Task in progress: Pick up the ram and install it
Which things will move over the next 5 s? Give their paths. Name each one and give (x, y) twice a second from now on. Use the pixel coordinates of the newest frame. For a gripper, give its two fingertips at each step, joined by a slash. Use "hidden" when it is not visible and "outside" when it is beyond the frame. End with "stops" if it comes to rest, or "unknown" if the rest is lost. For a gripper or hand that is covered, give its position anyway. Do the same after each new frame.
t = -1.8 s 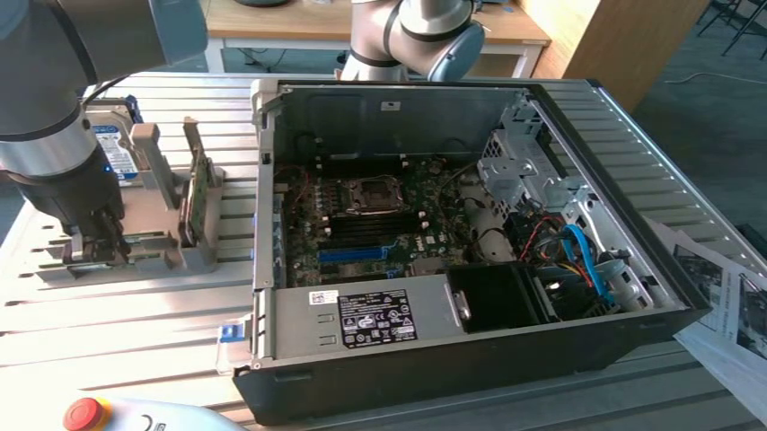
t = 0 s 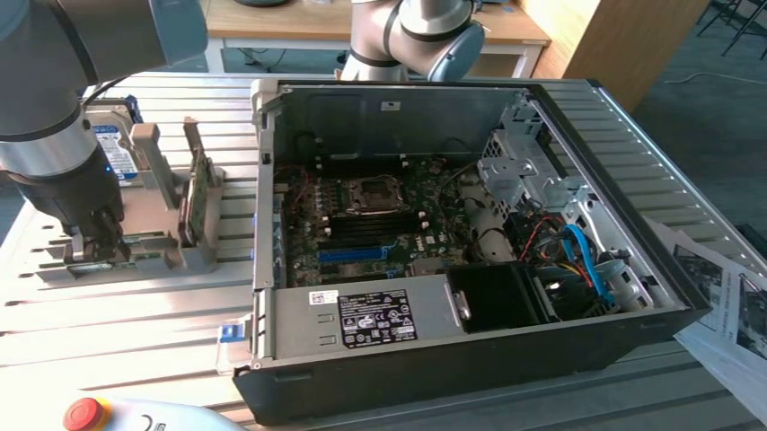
gripper: (120, 258)/(120, 260) (120, 259)/(120, 260) (120, 259)/(120, 260) (120, 259)/(120, 260) (120, 258)/(120, 260) (120, 258)/(120, 260) (120, 258)/(120, 259) (119, 256)/(118, 258) (117, 254)/(117, 255) (115, 251)/(114, 252) (111, 246)/(111, 247)

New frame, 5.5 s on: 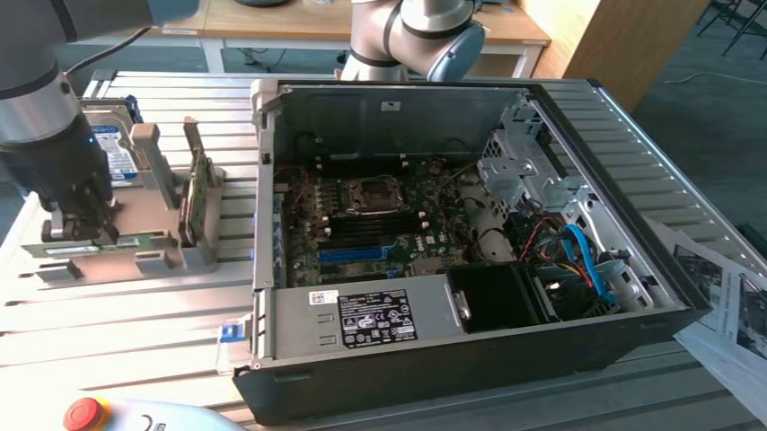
green RAM stick: (88, 245) (83, 240) (78, 235) (72, 228) (66, 221) (61, 213) (54, 203) (46, 193) (39, 183) (31, 172) (24, 162)
gripper: (108, 241)/(108, 243) (104, 236)/(104, 237) (100, 229)/(99, 231) (96, 224)/(96, 225) (91, 217)/(91, 218) (85, 208)/(85, 210) (78, 198)/(78, 199) (71, 188)/(71, 189) (64, 177)/(63, 178) (57, 166)/(56, 167) (50, 156)/(49, 157)

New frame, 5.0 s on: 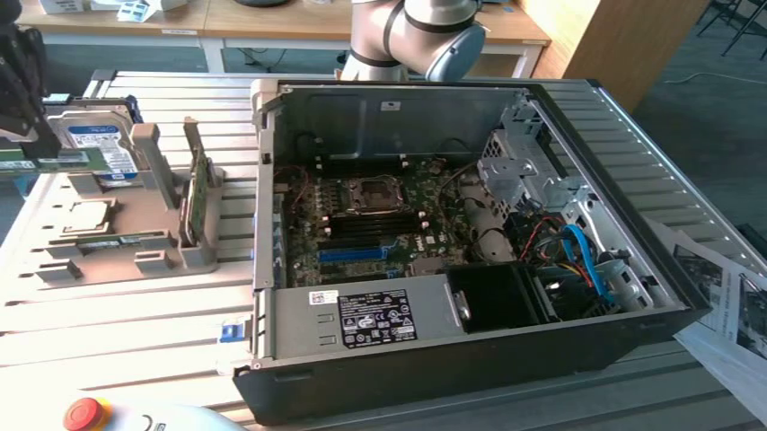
green RAM stick: (24, 162) (17, 152) (11, 143) (7, 138) (7, 138) (12, 138) (19, 138) (31, 138) (43, 139) (55, 140) (67, 141)
gripper: (50, 156)/(49, 157) (43, 147)/(43, 148) (37, 137)/(36, 139) (33, 131)/(32, 132) (33, 131)/(32, 132) (38, 131)/(37, 133) (47, 132)/(47, 133) (59, 133)/(59, 134) (71, 134)/(70, 135) (82, 135)/(81, 136) (94, 136)/(94, 137)

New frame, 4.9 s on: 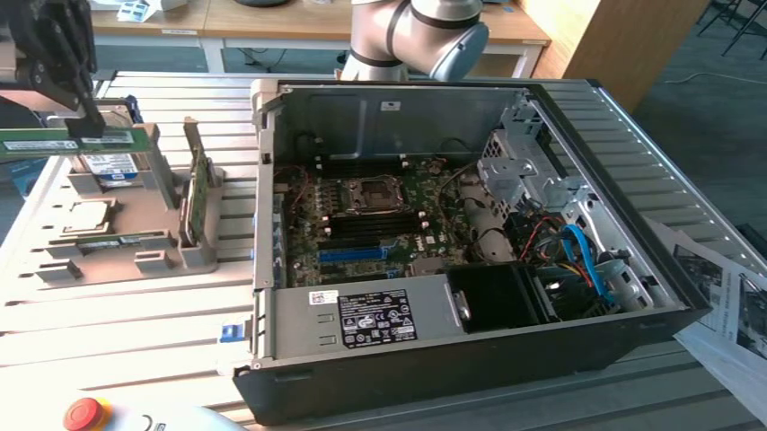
green RAM stick: (65, 141) (76, 142) (87, 143) (98, 144) (109, 145) (121, 146) (134, 148) (146, 149) (158, 151) (171, 152) (184, 152)
gripper: (92, 136)/(91, 137) (104, 137)/(103, 138) (116, 137)/(115, 139) (127, 139)/(127, 140) (138, 140)/(138, 141) (150, 141)/(149, 142) (161, 142)/(161, 144) (173, 144)/(173, 145) (185, 145)/(185, 146) (198, 146)/(197, 147) (210, 147)/(210, 148)

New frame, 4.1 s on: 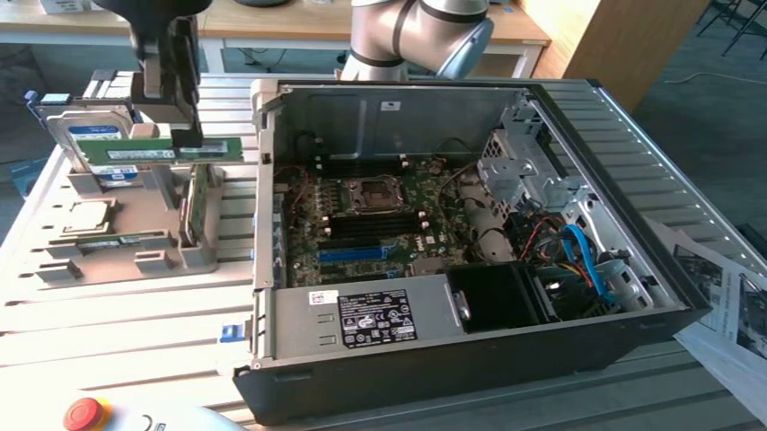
green RAM stick: (161, 151) (173, 152) (186, 153) (199, 154) (212, 154) (225, 156) (239, 157) (252, 158) (266, 159) (280, 160) (293, 160)
gripper: (188, 145)/(187, 146) (200, 146)/(200, 147) (213, 147)/(212, 149) (225, 148)/(225, 150) (238, 149)/(238, 151) (251, 150)/(251, 152) (264, 151)/(264, 153) (277, 152)/(278, 154) (291, 154)/(291, 155) (305, 155)/(305, 156) (318, 155)/(318, 157)

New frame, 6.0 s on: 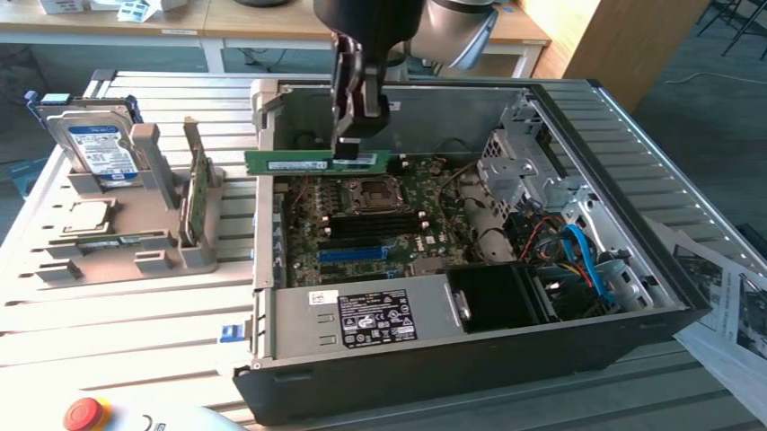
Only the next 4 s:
green RAM stick: (318, 163) (330, 163) (343, 164) (357, 165) (370, 167) (378, 167) (386, 168) (394, 168) (402, 169)
gripper: (342, 157)/(342, 158) (354, 158)/(354, 159) (367, 159)/(367, 160) (381, 160)/(382, 161) (395, 161)/(395, 162) (407, 162)/(408, 164) (419, 163)/(420, 165) (427, 164)/(428, 165) (427, 164)/(428, 165)

